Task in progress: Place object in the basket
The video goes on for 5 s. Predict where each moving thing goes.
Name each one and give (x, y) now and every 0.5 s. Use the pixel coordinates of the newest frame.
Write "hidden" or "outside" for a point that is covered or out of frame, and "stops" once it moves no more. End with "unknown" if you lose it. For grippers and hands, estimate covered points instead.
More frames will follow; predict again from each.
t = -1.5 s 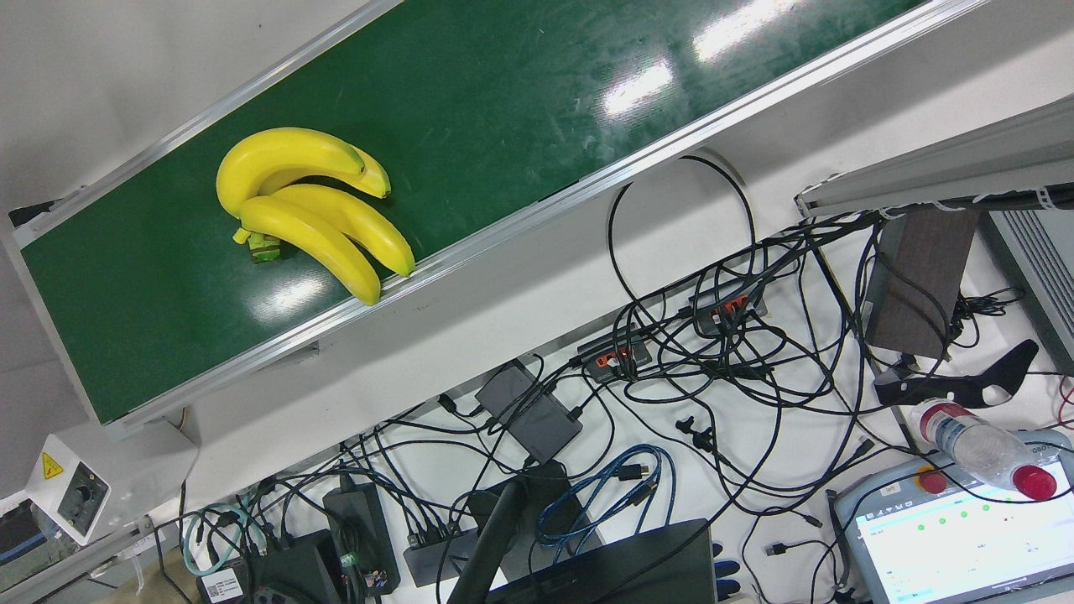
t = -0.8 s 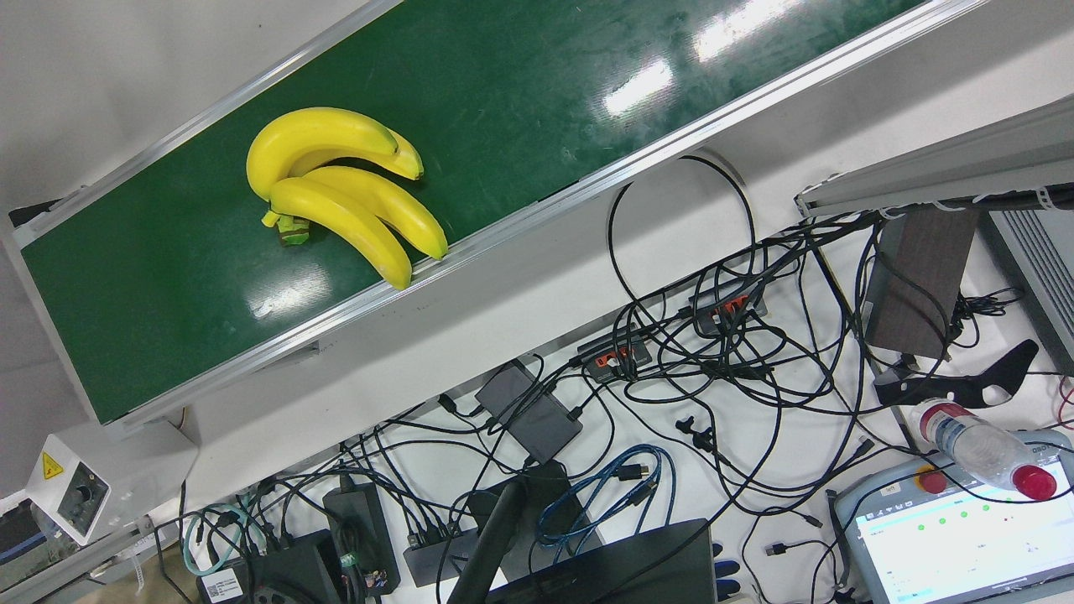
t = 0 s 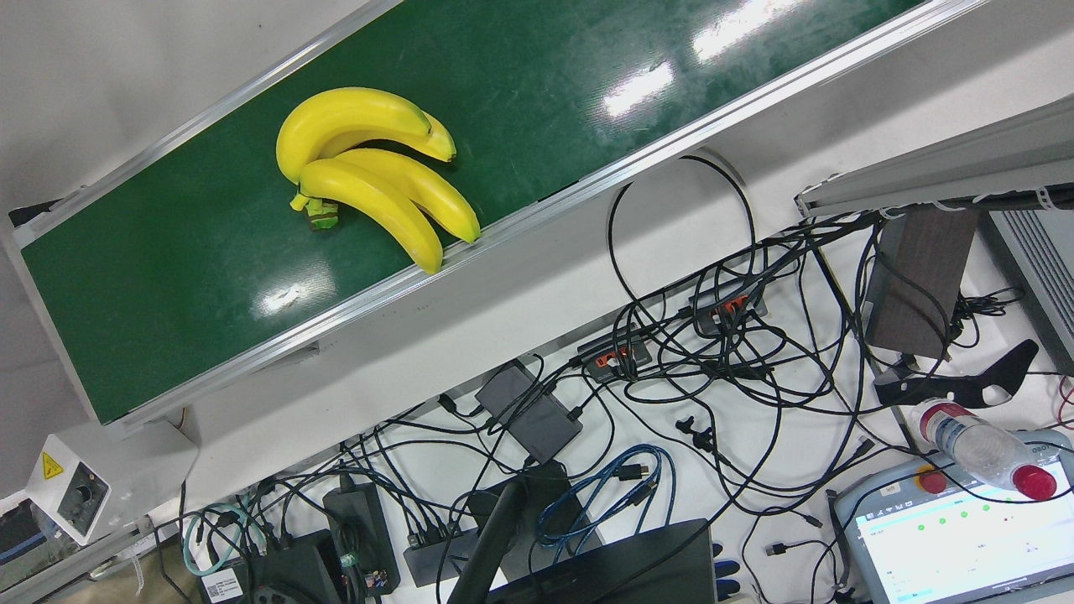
bunch of yellow bananas: (373, 171) (394, 160) (415, 148) (437, 136) (459, 124) (481, 111) (504, 98) (528, 86) (553, 72) (577, 59) (601, 45)

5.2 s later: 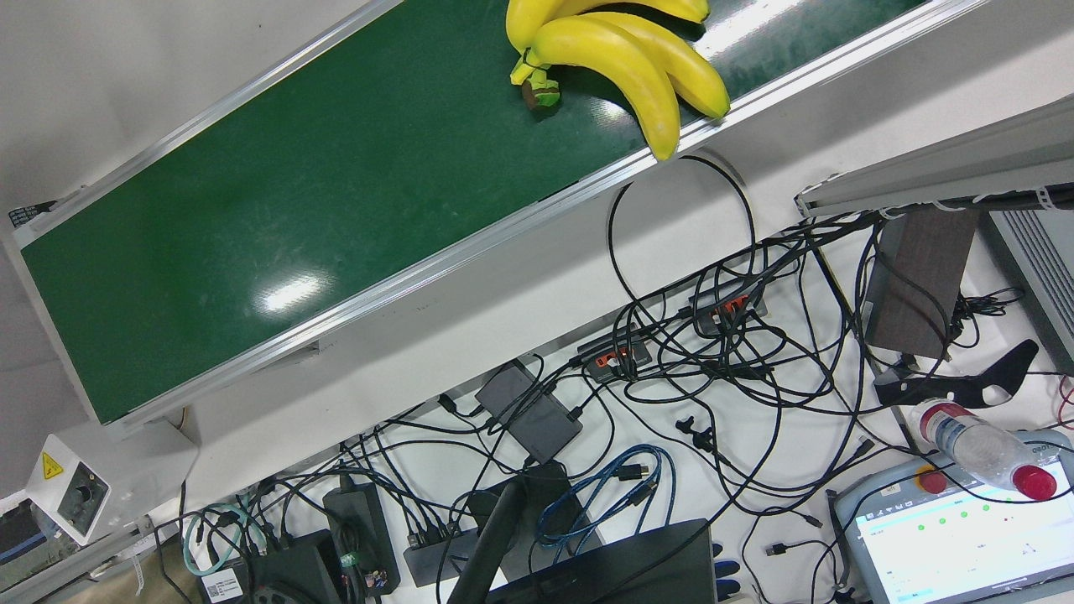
bunch of yellow bananas: (613, 39) (637, 25) (661, 12) (688, 0) (736, 7) (783, 13) (822, 17) (850, 18) (879, 18) (908, 14) (923, 12)

